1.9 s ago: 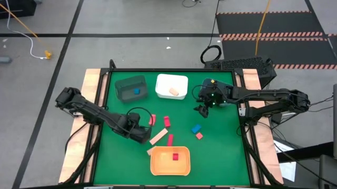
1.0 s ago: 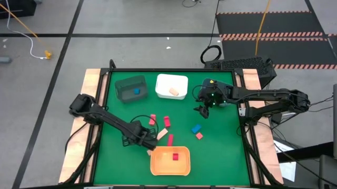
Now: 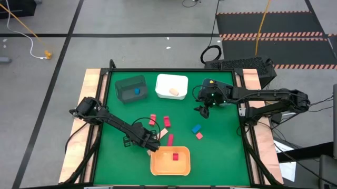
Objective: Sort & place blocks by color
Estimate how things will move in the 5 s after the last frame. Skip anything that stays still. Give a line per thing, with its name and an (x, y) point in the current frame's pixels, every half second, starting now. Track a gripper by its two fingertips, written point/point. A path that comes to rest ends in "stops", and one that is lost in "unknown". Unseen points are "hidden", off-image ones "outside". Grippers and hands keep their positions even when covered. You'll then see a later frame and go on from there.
robot's left gripper: (139, 139)/(144, 138) (142, 111)/(146, 110) (128, 82)/(133, 83) (127, 86)/(131, 87) (127, 88)/(133, 90) (143, 85)/(148, 87) (151, 85)/(155, 87) (153, 90)/(156, 92) stops
robot's right gripper: (194, 109)/(196, 101) (194, 109)/(195, 101) (191, 103)/(194, 96) (191, 98)/(196, 92) (198, 111)/(202, 105) (201, 124)/(200, 116) (200, 129)/(197, 120) (197, 125)/(196, 118) (197, 116)/(197, 113) (196, 110)/(197, 108) (197, 117)/(196, 113)

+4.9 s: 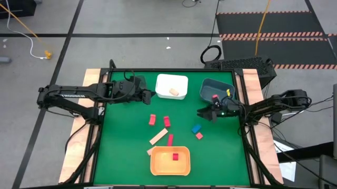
blue rectangular block: (196, 129) (196, 129) (196, 129) (196, 129) (195, 125) (188, 108) (180, 91) (179, 93) (178, 95) stops
robot's left gripper: (152, 91)/(156, 93) (152, 91)/(156, 93) (148, 94)/(152, 95) (148, 94)/(152, 96) (148, 94)/(152, 96) (152, 93)/(156, 94) (165, 91)/(168, 93) (174, 93)/(177, 95) stops
robot's right gripper: (197, 115)/(197, 111) (194, 120)/(193, 113) (201, 130)/(197, 122) (201, 131)/(197, 123) (198, 131)/(196, 125) (193, 121)/(193, 117) (181, 94)/(182, 90) (179, 93)/(180, 89) (179, 95)/(179, 91) stops

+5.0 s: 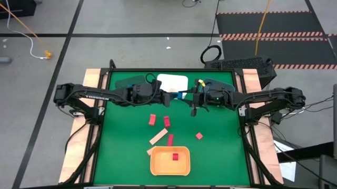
blue rectangular block: (177, 96) (175, 93) hidden hidden hidden (125, 96) (125, 96) (125, 96) hidden hidden hidden
coral red cube: (199, 135) (199, 135) (199, 135) (199, 135) (199, 135) (199, 135) (199, 135) (199, 135) (202, 126) (207, 111) (212, 97)
robot's left gripper: (176, 94)/(177, 95) (175, 92)/(176, 93) (152, 88)/(153, 89) (128, 90)/(130, 91) (125, 92)/(128, 92) (140, 86)/(144, 86) (159, 82)/(160, 83) (160, 85)/(162, 86) (161, 89)/(163, 90) stops
robot's right gripper: (178, 97)/(179, 92) (185, 99)/(187, 91) (197, 104)/(200, 99) (197, 118)/(200, 114) (200, 126)/(201, 121) (202, 132)/(200, 125) (201, 137)/(197, 130) (200, 139)/(196, 133) (199, 137)/(197, 134) (201, 117)/(200, 113) (211, 92)/(214, 89)

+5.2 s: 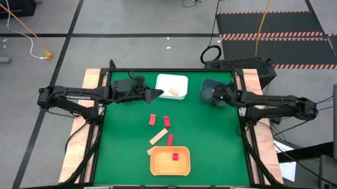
coral red cube: (214, 91) (211, 90) (209, 90) (206, 89) (206, 90) (206, 90) (206, 90) (206, 90) hidden hidden hidden
coral red arch block: (152, 120) (152, 120) (152, 120) (152, 120) (152, 120) (152, 120) hidden hidden hidden hidden (174, 105)
robot's left gripper: (163, 90)/(164, 91) (163, 101)/(164, 103) (159, 110)/(163, 114) (159, 113)/(165, 116) (147, 123)/(153, 125) (149, 124)/(155, 126) (149, 120)/(155, 122) (149, 121)/(153, 122) (168, 111)/(171, 113) (175, 103)/(177, 106) (173, 105)/(175, 108)
robot's right gripper: (213, 92)/(216, 89) (213, 92)/(217, 90) (210, 94)/(218, 90) (205, 96)/(212, 93) (204, 93)/(209, 90) (204, 93)/(209, 90) (204, 93)/(209, 90) (204, 93)/(209, 89) (200, 91)/(203, 90) (191, 93)/(192, 96) (181, 100)/(182, 104)

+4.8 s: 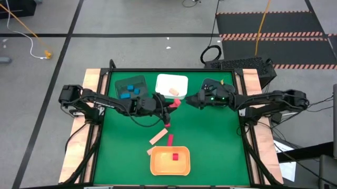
coral red arch block: (175, 104) (174, 107) (171, 110) (170, 112) (172, 112) (174, 113) (176, 113) hidden hidden hidden (207, 96)
robot's left gripper: (174, 104)/(176, 107) (173, 106)/(175, 110) (171, 110)/(172, 114) (169, 112)/(171, 116) (171, 112)/(172, 116) (171, 109)/(172, 113) (171, 106)/(176, 113) (170, 107)/(176, 113) (170, 107)/(176, 113) (169, 104)/(176, 109) (162, 113)/(168, 120)
robot's right gripper: (185, 98)/(185, 102) (176, 102)/(178, 106) (171, 108)/(173, 111) (172, 110)/(174, 112) (171, 109)/(174, 110) (172, 108)/(173, 109) (175, 109)/(177, 110) (183, 99)/(185, 99) (205, 89)/(208, 89) (211, 89)/(215, 88) (207, 88)/(214, 86)

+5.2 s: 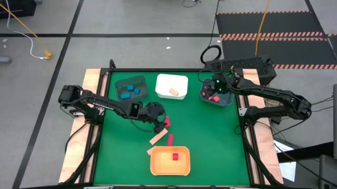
crimson arch block: (167, 121) (167, 122) (167, 122) (166, 122) (169, 123) (172, 123) (173, 127) (169, 143) (166, 157) stops
robot's left gripper: (163, 114)/(167, 124) (167, 111)/(166, 122) (170, 110)/(170, 121) (164, 111)/(165, 122) (167, 120)/(167, 122) (170, 120)/(170, 121) (174, 111)/(174, 112) (174, 126)/(174, 128) (166, 155)/(165, 157) stops
robot's right gripper: (206, 89)/(214, 86) (203, 92)/(210, 89) (202, 92)/(209, 88) (201, 90)/(208, 87) (201, 90)/(208, 87) (200, 91)/(207, 90) (195, 94)/(200, 93) (194, 96)/(199, 94) (193, 106)/(196, 103) (193, 112)/(196, 108) (193, 113)/(196, 108)

